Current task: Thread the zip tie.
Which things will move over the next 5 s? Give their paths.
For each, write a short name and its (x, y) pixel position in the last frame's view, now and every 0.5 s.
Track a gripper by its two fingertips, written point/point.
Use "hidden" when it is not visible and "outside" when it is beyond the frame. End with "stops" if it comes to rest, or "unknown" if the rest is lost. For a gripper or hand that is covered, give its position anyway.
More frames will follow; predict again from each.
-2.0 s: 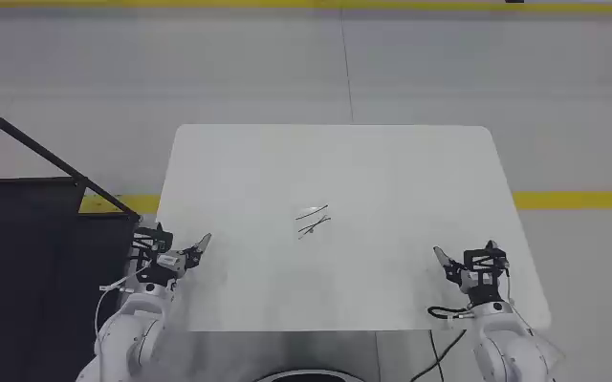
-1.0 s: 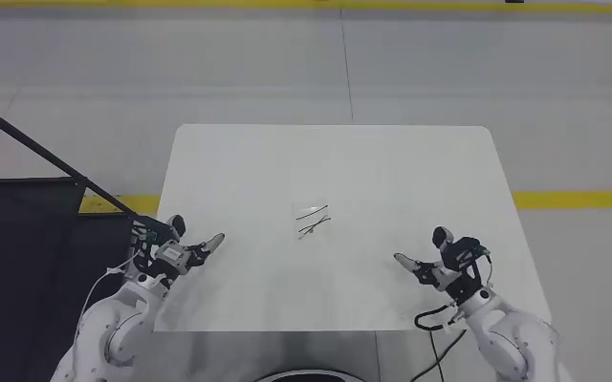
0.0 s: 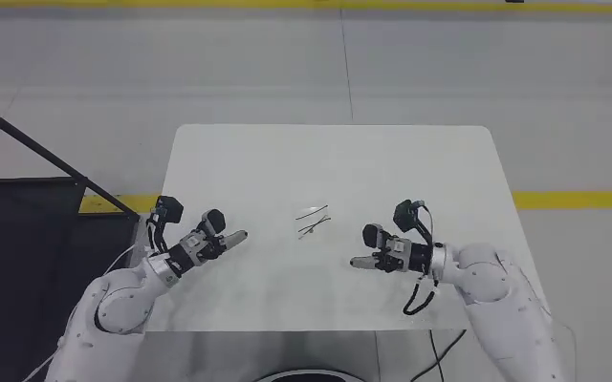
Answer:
black zip tie: (315, 224) (315, 224) (315, 224) (315, 224) (315, 224) (314, 222) (316, 220) (319, 218) (322, 237) (323, 271) (317, 293)
robot's left gripper: (219, 214)/(246, 236) (230, 221)/(245, 242) (230, 221)/(245, 242) (230, 221)/(245, 242) (230, 221)/(245, 242) (230, 221)/(245, 242) (230, 221)/(245, 242) (230, 221)/(245, 242) (244, 231)/(259, 265) (265, 253)/(275, 306) (271, 254)/(278, 306)
robot's right gripper: (352, 265)/(365, 231) (350, 229)/(354, 220) (334, 216)/(348, 213) (328, 214)/(342, 213) (326, 215)/(334, 215) (327, 215)/(331, 215) (328, 215)/(329, 215) (334, 210)/(334, 210) (336, 224)/(336, 224) (336, 283)/(336, 282) (329, 287)/(329, 286)

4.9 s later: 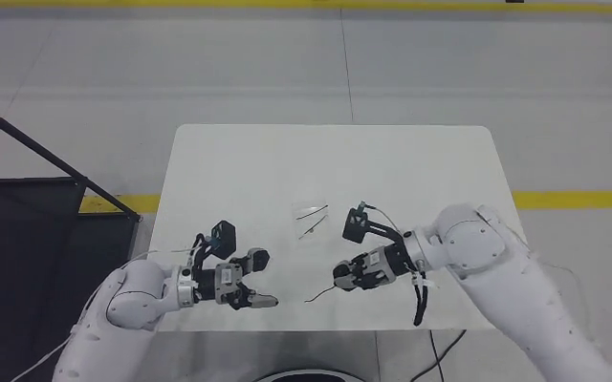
black zip tie: (321, 292) (298, 295) (288, 288) (286, 286) (284, 280) (277, 259) (273, 241) (274, 224) (281, 223) stops
robot's left gripper: (267, 253)/(276, 306) (282, 252)/(283, 306) (288, 263)/(287, 301) (293, 271)/(293, 294) (295, 281)/(295, 283) (288, 266)/(288, 266) (276, 225)/(276, 225) (278, 213)/(278, 214) (286, 212)/(286, 212) stops
robot's right gripper: (334, 283)/(334, 283) (308, 285)/(308, 285) (297, 277)/(297, 277) (293, 277)/(293, 277) (293, 277)/(293, 276) (290, 267)/(304, 236) (312, 270)/(321, 223) (297, 273)/(310, 232) (278, 256)/(287, 234) (280, 243)/(282, 238) (281, 240)/(281, 239)

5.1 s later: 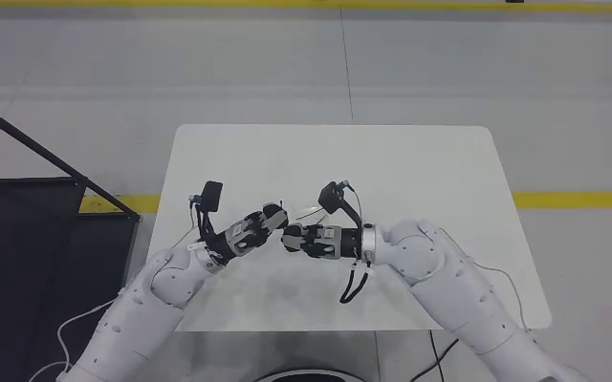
black zip tie: (283, 223) (284, 223) (284, 223) (285, 223) (276, 223) (264, 225) (261, 232) (259, 233) (258, 231) (258, 230) (262, 227)
robot's left gripper: (286, 211)/(286, 211) (284, 204)/(287, 218) (286, 205)/(287, 214) (288, 210)/(288, 210) (286, 207)/(286, 208) (265, 208)/(265, 208) (265, 215)/(265, 216) (261, 214)/(261, 214) (260, 212)/(260, 213) (259, 211)/(259, 211) (263, 205)/(263, 205)
robot's right gripper: (281, 239)/(281, 239) (281, 239)/(282, 239) (282, 241)/(282, 241) (282, 241)/(282, 240) (287, 245)/(295, 229) (320, 230)/(346, 215) (320, 206)/(340, 203) (319, 204)/(337, 202) (318, 204)/(331, 203) (324, 200)/(325, 200) (334, 190)/(334, 190)

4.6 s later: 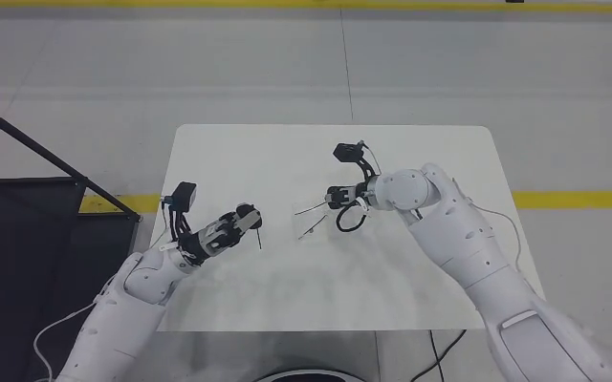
black zip tie: (258, 230) (263, 226) (268, 223) (277, 221) (290, 221) (295, 220) (295, 218) (300, 219) stops
black zip tie: (311, 209) (326, 211) (341, 214) (350, 214) (351, 212) (354, 207) (342, 214) (333, 220) stops
robot's left gripper: (260, 211)/(260, 211) (266, 205)/(266, 205) (271, 206)/(272, 206) (274, 204)/(274, 204) (293, 211)/(293, 212) (297, 209)/(297, 209) (292, 204)/(293, 205) (305, 209)/(306, 210) stops
robot's right gripper: (324, 198)/(325, 198) (338, 190)/(339, 190) (370, 210)/(370, 210) (369, 209)/(370, 209) (372, 207)/(372, 207) (377, 201)/(377, 201) (362, 214)/(363, 214) (354, 217)/(354, 217) stops

